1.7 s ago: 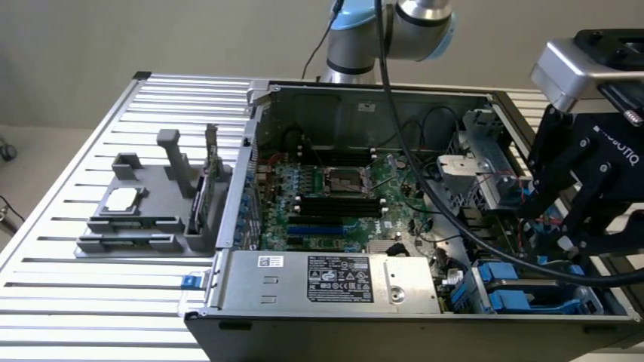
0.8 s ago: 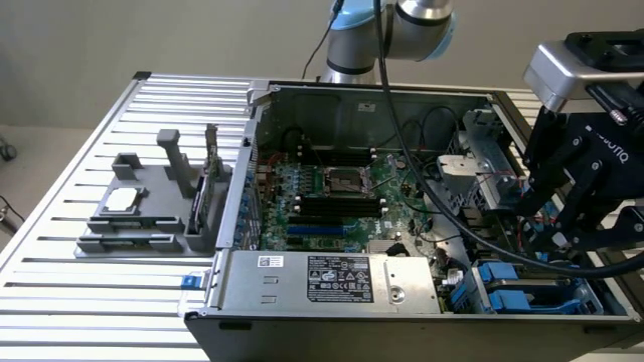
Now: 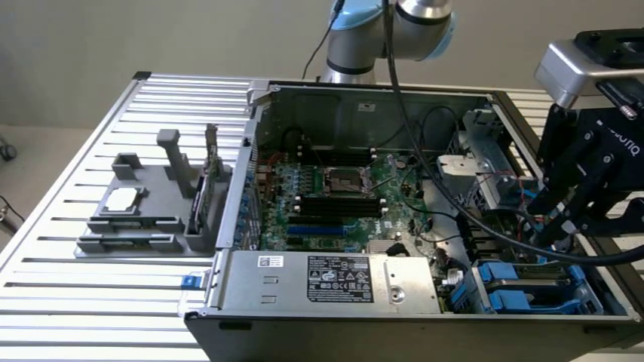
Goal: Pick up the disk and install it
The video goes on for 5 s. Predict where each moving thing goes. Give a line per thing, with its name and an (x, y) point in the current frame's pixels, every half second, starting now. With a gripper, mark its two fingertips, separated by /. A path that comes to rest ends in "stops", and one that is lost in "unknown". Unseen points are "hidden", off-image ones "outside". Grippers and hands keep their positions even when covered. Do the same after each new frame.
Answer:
gripper: (532, 220)/(544, 244) (543, 220)/(553, 238) (554, 220)/(565, 238) (554, 220)/(565, 238) (554, 220)/(565, 238) (554, 220)/(565, 238) (556, 220)/(564, 238) (557, 220)/(564, 238) (558, 221)/(563, 238) (557, 224)/(559, 241) (554, 228)/(555, 244)

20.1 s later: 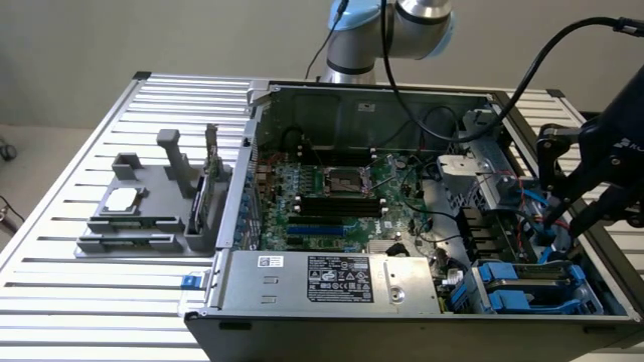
gripper: (563, 234)/(542, 225) (565, 235)/(544, 225) (571, 235)/(549, 225) (574, 237)/(553, 226) (574, 239)/(553, 228) (573, 241)/(553, 230) (573, 244)/(553, 233) stops

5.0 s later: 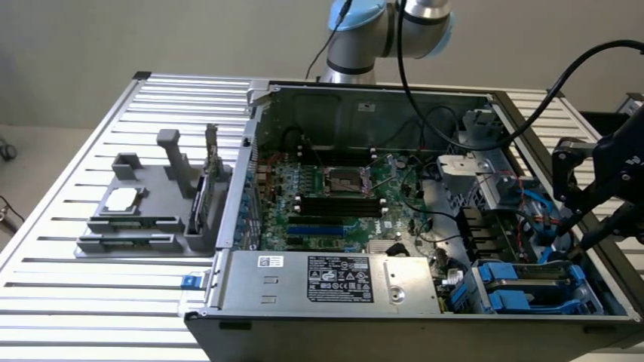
gripper: (575, 246)/(555, 235) (575, 246)/(555, 235) (578, 248)/(557, 236) (580, 254)/(559, 242) (578, 260)/(558, 248) (574, 263)/(555, 250) (574, 265)/(554, 252) (574, 265)/(554, 252) (575, 265)/(555, 252) stops

